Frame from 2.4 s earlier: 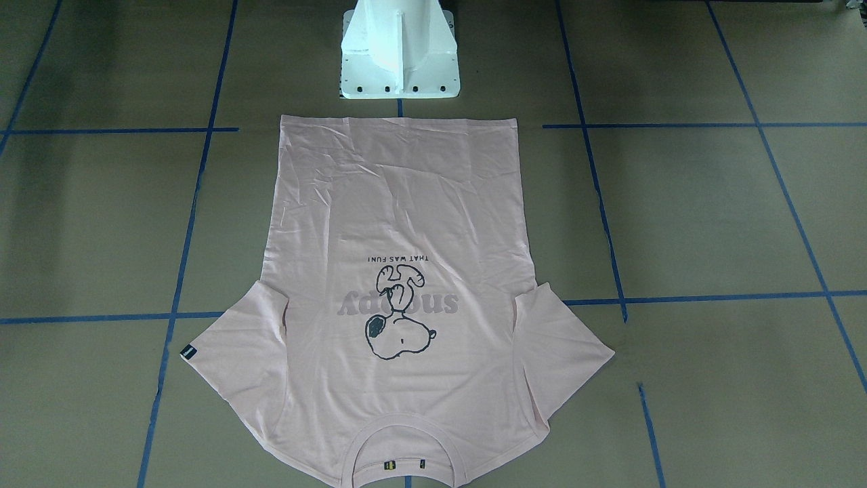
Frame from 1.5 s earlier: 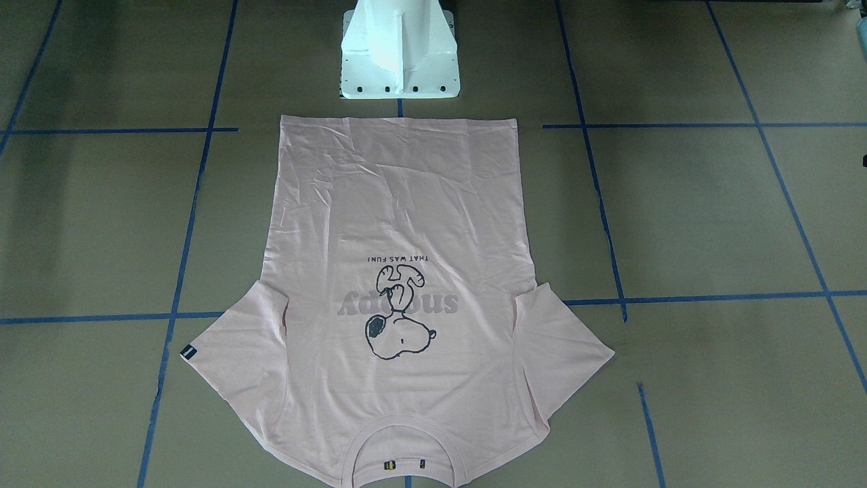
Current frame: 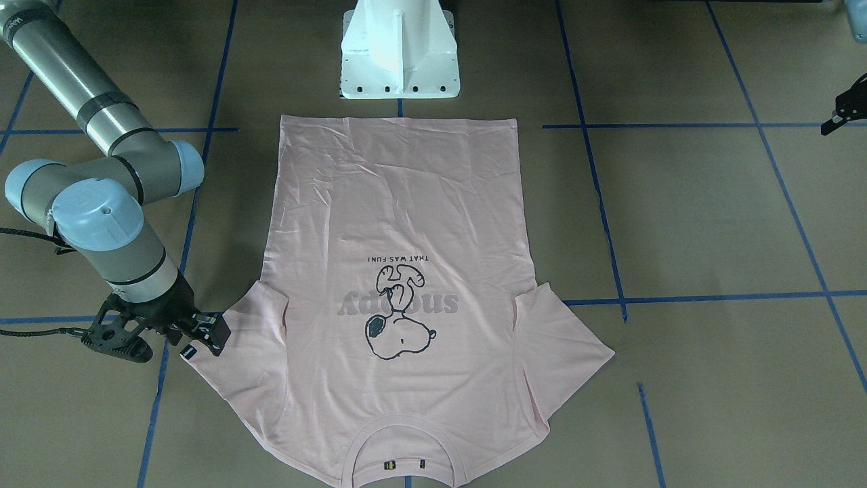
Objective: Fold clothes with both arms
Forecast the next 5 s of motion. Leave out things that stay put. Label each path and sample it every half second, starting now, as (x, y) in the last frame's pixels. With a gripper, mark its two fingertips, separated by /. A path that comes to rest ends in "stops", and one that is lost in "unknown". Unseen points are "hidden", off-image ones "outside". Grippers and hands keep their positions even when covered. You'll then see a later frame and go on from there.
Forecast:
robot's left gripper: outside/(824, 133) (866, 153)/(822, 129) (866, 152)/(821, 129) outside/(821, 128) outside/(822, 127) (861, 143)/(816, 118) (857, 143)/(812, 118) (808, 207)/(764, 184) (678, 284)/(632, 276) (656, 344)/(611, 345) (631, 350)/(594, 351)
robot's right gripper: (219, 353)/(179, 344) (205, 364)/(174, 354) (201, 365)/(174, 357) (199, 364)/(179, 357) (206, 359)/(205, 358) (290, 348)/(289, 348) (316, 371)/(303, 367) (305, 340)/(255, 333) (257, 277)/(206, 276) (248, 254)/(199, 255) (249, 255)/(200, 255)

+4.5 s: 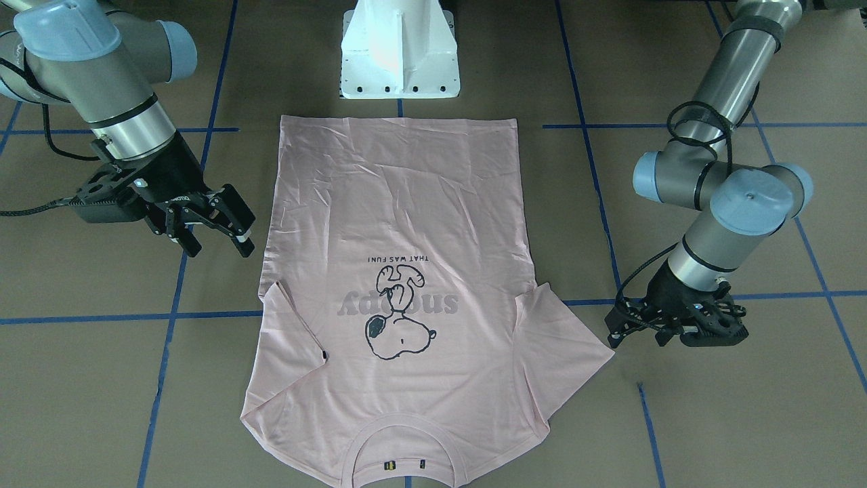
robot's left gripper: (658, 342)/(612, 343) (633, 350)/(595, 352) (620, 349)/(592, 349) (594, 355)/(594, 355) (547, 356)/(546, 356) (513, 373)/(513, 373) (482, 357)/(480, 357) (493, 319)/(456, 314) (509, 272)/(474, 267) (520, 252)/(486, 248) (521, 253)/(487, 249)
robot's right gripper: (248, 254)/(199, 255) (248, 255)/(199, 255) (250, 255)/(201, 255) (249, 259)/(200, 258) (245, 267)/(197, 263) (249, 265)/(202, 262) (254, 263)/(207, 261) (281, 248)/(236, 249) (321, 183)/(289, 177) (310, 134)/(282, 124) (309, 124)/(282, 112)

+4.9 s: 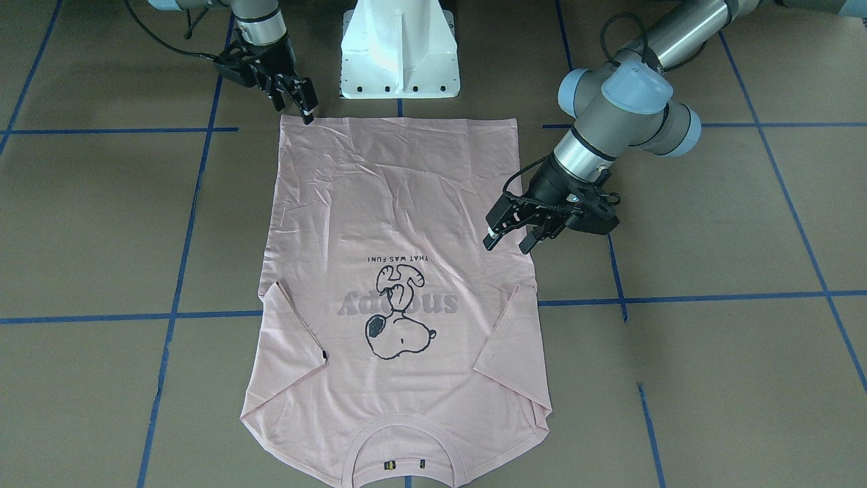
robot's left gripper: (520, 252)/(487, 248) (521, 254)/(488, 250) (521, 254)/(488, 250) (521, 254)/(488, 250) (516, 246)/(483, 242) (504, 183)/(472, 178) (530, 128)/(501, 127) (530, 118)/(500, 120) (524, 125)/(496, 128) (521, 129)/(496, 132) (505, 128)/(504, 128)

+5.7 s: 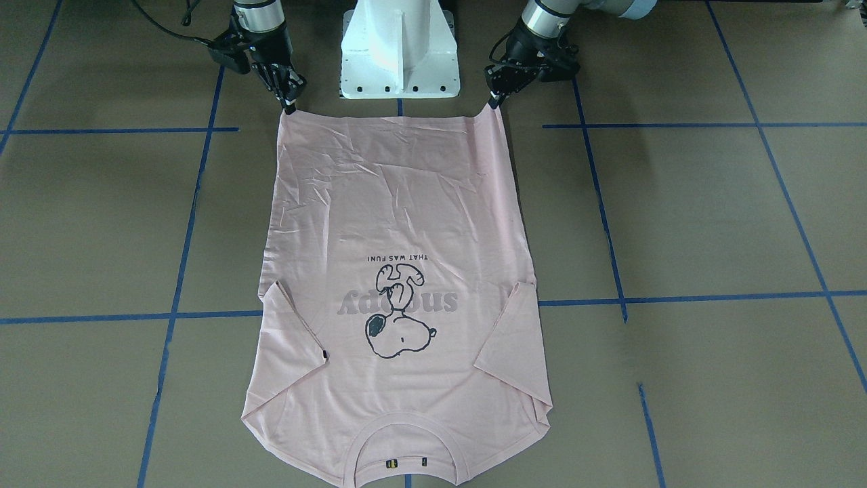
pink Snoopy T-shirt: (398, 305) (400, 305) (402, 306) (403, 321) (403, 336) (403, 344) stops
robot's left gripper: (493, 108)/(492, 108) (486, 70)/(485, 70) (497, 142)/(496, 142) (532, 240)/(531, 240) (564, 303)/(563, 303) (550, 341)/(549, 341) (556, 353)/(555, 353) (560, 358)/(559, 358) (561, 359)/(560, 359) (561, 355)/(552, 358) (553, 350)/(540, 353)
robot's right gripper: (290, 115)/(290, 114) (269, 106)/(269, 106) (279, 180)/(278, 180) (261, 278)/(260, 278) (251, 357)/(250, 357) (256, 401)/(255, 401) (249, 417)/(248, 416) (254, 422)/(253, 421) (254, 423)/(253, 422) (266, 429)/(241, 416) (263, 386)/(235, 373)

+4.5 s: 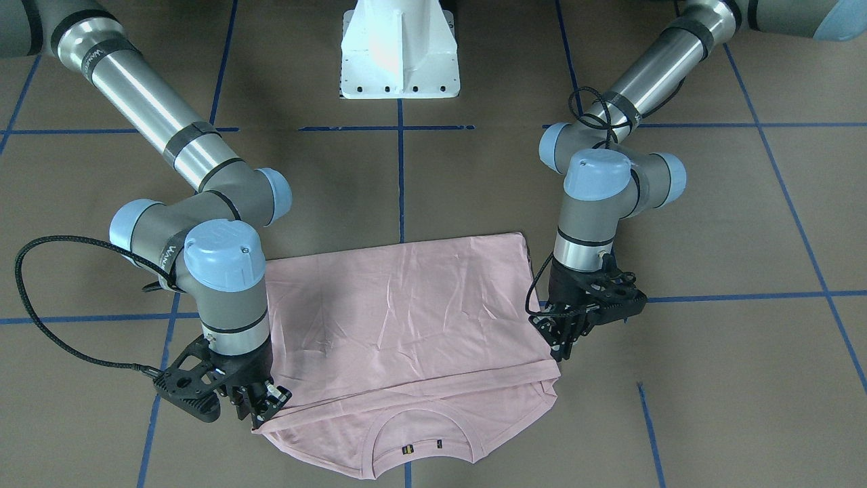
pink Snoopy T-shirt: (402, 350) (402, 350) (402, 350) (402, 350) (402, 350) (402, 350) (378, 321) (353, 292) (327, 225) (317, 200) (317, 200)
robot's left gripper: (561, 355)/(553, 358) (553, 350)/(541, 353) (552, 348)/(539, 350) (555, 346)/(542, 349) (557, 346)/(544, 348) (558, 345)/(545, 348) (560, 344)/(547, 346) (554, 339)/(541, 342) (524, 315)/(511, 317) (493, 248)/(479, 248) (482, 197)/(464, 200)
robot's right gripper: (265, 429)/(241, 416) (264, 392)/(236, 379) (257, 305)/(229, 292) (278, 273)/(252, 258) (272, 278)/(247, 263) (266, 278)/(256, 273) (258, 272)/(258, 271) (247, 185)/(247, 185) (279, 81)/(279, 81) (287, 82)/(268, 76) (278, 140)/(247, 130)

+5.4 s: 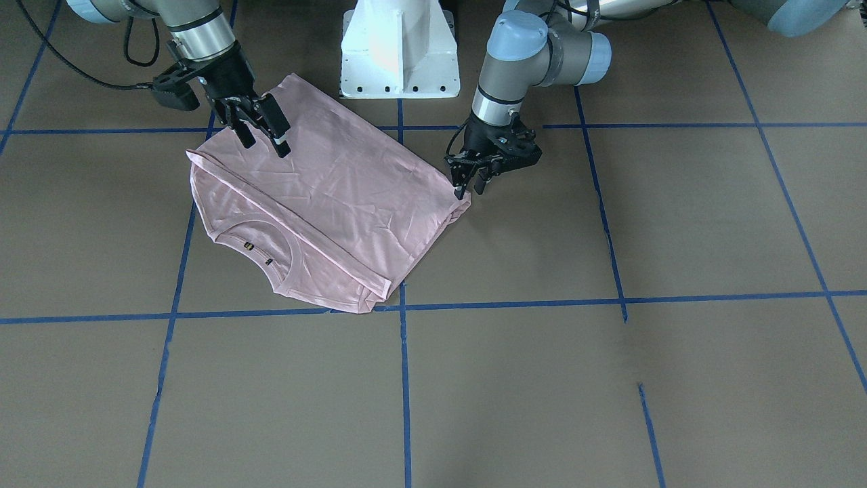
pink Snoopy T-shirt: (317, 201) (317, 201) (339, 219) (364, 240) (389, 260) (407, 280) (422, 298) (433, 312) stops
robot's left gripper: (477, 194)/(459, 198) (475, 199)/(457, 204) (467, 202)/(464, 203) (486, 226)/(485, 226) (517, 321)/(516, 321) (544, 415)/(543, 416) (556, 420)/(539, 426) (563, 390)/(543, 394) (560, 385)/(540, 389) (553, 381)/(533, 385) (541, 372)/(520, 375)
robot's right gripper: (285, 156)/(252, 148) (287, 157)/(254, 149) (287, 157)/(255, 149) (288, 156)/(255, 148) (293, 151)/(261, 145) (315, 145)/(282, 141) (364, 158)/(328, 153) (385, 191)/(355, 180) (389, 205)/(362, 193) (383, 205)/(353, 190) (381, 204)/(352, 190)

